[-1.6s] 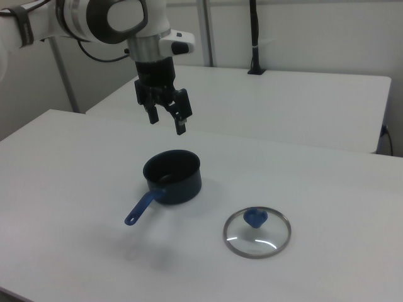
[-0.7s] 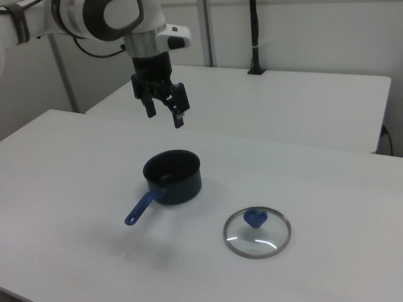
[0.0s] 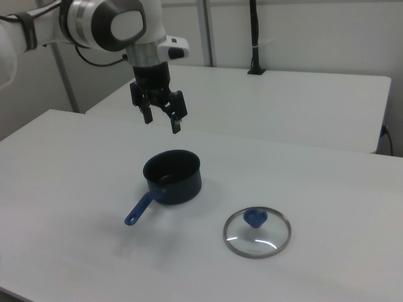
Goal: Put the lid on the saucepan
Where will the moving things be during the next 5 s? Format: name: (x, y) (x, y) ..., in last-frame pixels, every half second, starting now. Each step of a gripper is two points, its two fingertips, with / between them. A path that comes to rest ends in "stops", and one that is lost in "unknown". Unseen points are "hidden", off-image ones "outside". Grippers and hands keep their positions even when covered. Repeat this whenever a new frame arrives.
gripper: (175, 131)/(149, 122) (185, 132)/(160, 123) (226, 147)/(199, 138) (236, 164)/(209, 154) (249, 193)/(223, 182) (279, 226)/(251, 213) (281, 229)/(252, 217) (274, 215)/(246, 203) (267, 219)/(239, 208) (264, 224)/(239, 215) (263, 227)/(241, 219)

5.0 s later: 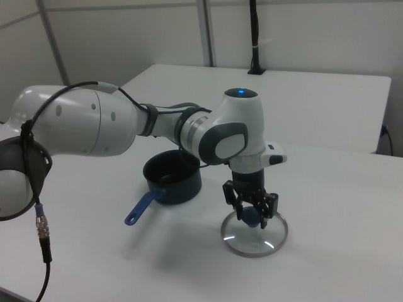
glass lid with blue knob: (254, 230) (256, 218) (241, 201) (209, 181) (177, 161) (167, 155) (170, 159) (173, 162) stops
gripper: (263, 227)/(241, 219) (269, 221)/(248, 214) (261, 193)/(239, 186) (219, 166)/(201, 159) (179, 149)/(163, 144) (171, 150)/(156, 145) (175, 155)/(160, 150) (177, 158)/(162, 153) (177, 158)/(162, 154) (175, 160)/(160, 156) (177, 160)/(155, 155)

